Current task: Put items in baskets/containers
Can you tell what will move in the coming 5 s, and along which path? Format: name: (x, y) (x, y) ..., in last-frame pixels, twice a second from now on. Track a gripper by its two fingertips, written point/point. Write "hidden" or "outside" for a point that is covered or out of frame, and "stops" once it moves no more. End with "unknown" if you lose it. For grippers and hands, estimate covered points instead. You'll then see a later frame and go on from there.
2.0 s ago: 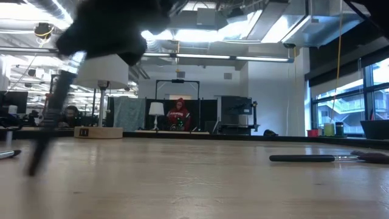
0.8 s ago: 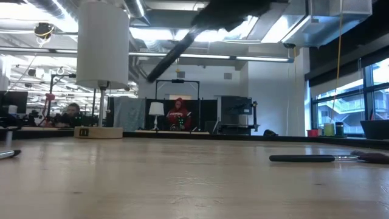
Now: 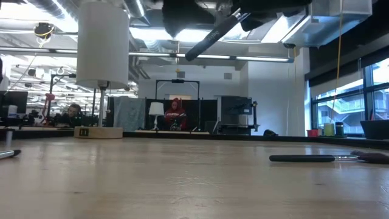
thick black makeup brush: (227, 25) (213, 10) (195, 22) (146, 48) hidden hidden hidden hidden hidden hidden hidden
robot's left gripper: (213, 18)/outside (231, 26)/outside (229, 20)/(229, 13) (167, 76)/(169, 73) (58, 17)/(57, 13) outside outside outside outside outside outside
robot's right gripper: (239, 10)/(233, 14) outside outside/(226, 1) (213, 17)/(212, 28) (216, 6)/(217, 17) (216, 6)/(217, 18) stops

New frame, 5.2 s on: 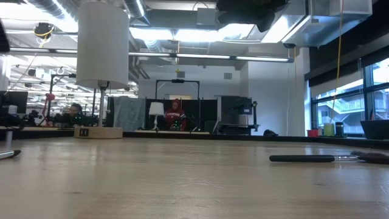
small-tipped makeup brush: (7, 155) (7, 155) (7, 155) (7, 155) (6, 155) (4, 155) hidden hidden (33, 11) hidden hidden
robot's left gripper: (7, 48)/(8, 45) outside outside outside/(15, 77) (5, 122)/(29, 126) outside/(2, 165) outside (21, 52)/(25, 53) (69, 9)/(70, 8) outside outside
robot's right gripper: (217, 11)/(218, 22) (219, 14)/(220, 25) (219, 14)/(220, 25) (252, 29)/(251, 39) (253, 48)/(253, 53) (252, 56)/(254, 60) (256, 59)/(257, 63) (257, 61)/(259, 64) (257, 60)/(259, 64) stops

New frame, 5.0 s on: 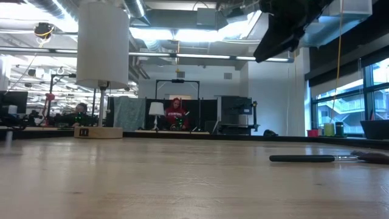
fluffy brown-bristled makeup brush: (331, 158) (331, 158) (331, 158) (331, 158) (331, 158) (331, 158) (331, 158) (318, 157) (296, 155) (267, 154) (237, 151)
robot's left gripper: outside outside outside outside outside (102, 50)/(108, 46) (268, 87)/(275, 82) (306, 149)/(315, 149) (268, 167)/(268, 168) (212, 105)/(213, 106) (207, 85)/(209, 86)
robot's right gripper: (255, 58)/(257, 62) (253, 56)/(255, 60) (253, 56)/(255, 60) (253, 56)/(255, 60) (253, 56)/(255, 60) (268, 20)/(268, 29) (329, 60)/(329, 64) (365, 89)/(361, 92) (355, 85)/(353, 89) (312, 105)/(313, 113) (296, 80)/(294, 94)

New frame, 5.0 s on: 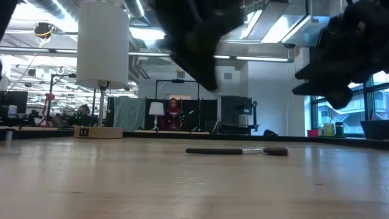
fluffy brown-bristled makeup brush: (237, 151) (237, 151) (236, 151) (205, 123) (136, 84) (54, 48) (20, 31) (7, 40) (20, 32) (41, 25) (56, 24)
robot's left gripper: (207, 85)/(209, 86) (247, 141)/(255, 142) (239, 158)/(244, 159) (220, 150)/(221, 151) (131, 47)/(132, 47) (73, 32)/(74, 32) (1, 37)/(1, 37) outside outside (49, 27)/(50, 26) (77, 23)/(78, 21)
robot's right gripper: (296, 80)/(294, 94) (298, 84)/(296, 96) (303, 97)/(301, 107) (302, 96)/(301, 107) (303, 99)/(302, 110) (302, 97)/(301, 108) (302, 97)/(301, 108) (301, 96)/(301, 108) (277, 52)/(274, 69) (168, 11)/(169, 34) outside/(108, 21)

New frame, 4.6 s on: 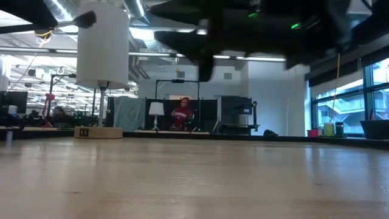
fluffy brown-bristled makeup brush: (46, 25) (59, 24) (72, 23) (78, 21) (85, 37) (40, 25) hidden hidden hidden hidden hidden
robot's left gripper: (54, 27)/(55, 25) (80, 24)/(81, 23) (90, 22)/(91, 20) (98, 17)/(99, 15) (94, 23)/(95, 20) outside outside outside (91, 0)/outside (31, 9)/(32, 3) outside
robot's right gripper: (150, 12)/(153, 35) outside/(105, 18) outside/(107, 22) (101, 4)/(105, 21) (101, 12)/(102, 16) (63, 4)/(66, 7) outside outside outside outside outside

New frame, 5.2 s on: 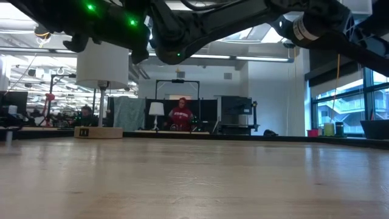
robot's left gripper: outside outside outside outside outside outside outside outside outside outside (153, 28)/(153, 28)
robot's right gripper: outside outside outside outside outside outside outside outside (78, 15)/(82, 17) (109, 4)/(111, 12) outside/(227, 7)

